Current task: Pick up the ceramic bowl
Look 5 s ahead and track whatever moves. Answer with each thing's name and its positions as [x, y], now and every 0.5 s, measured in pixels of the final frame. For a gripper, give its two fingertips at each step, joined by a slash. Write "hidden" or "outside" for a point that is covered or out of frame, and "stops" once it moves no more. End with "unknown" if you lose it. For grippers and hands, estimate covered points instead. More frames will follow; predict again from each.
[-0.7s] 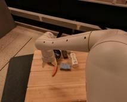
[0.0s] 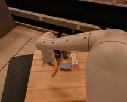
robot's right gripper: [44, 67]/[56, 66] [44, 67]/[56, 66] [44, 67]/[56, 66] [44, 67]/[56, 66] [48, 56]/[59, 55] [55, 50]/[66, 50] [54, 52]/[65, 51] [57, 55]/[67, 53] [57, 58]/[66, 56] [57, 58]/[66, 56] [55, 56]/[64, 53]

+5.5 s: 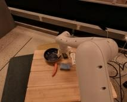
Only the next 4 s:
black ceramic bowl: [53, 55] [53, 55] [53, 55] [53, 56] [53, 56] [52, 56] [50, 58] [51, 57] [52, 54]
robot's right gripper: [58, 57]/[67, 54] [57, 57]/[67, 55] [57, 59]/[66, 57] [57, 60]/[65, 58] [54, 59]/[63, 56] [56, 60]/[61, 59] [58, 58]/[58, 58] [57, 53]/[58, 53] [58, 48]/[59, 48]

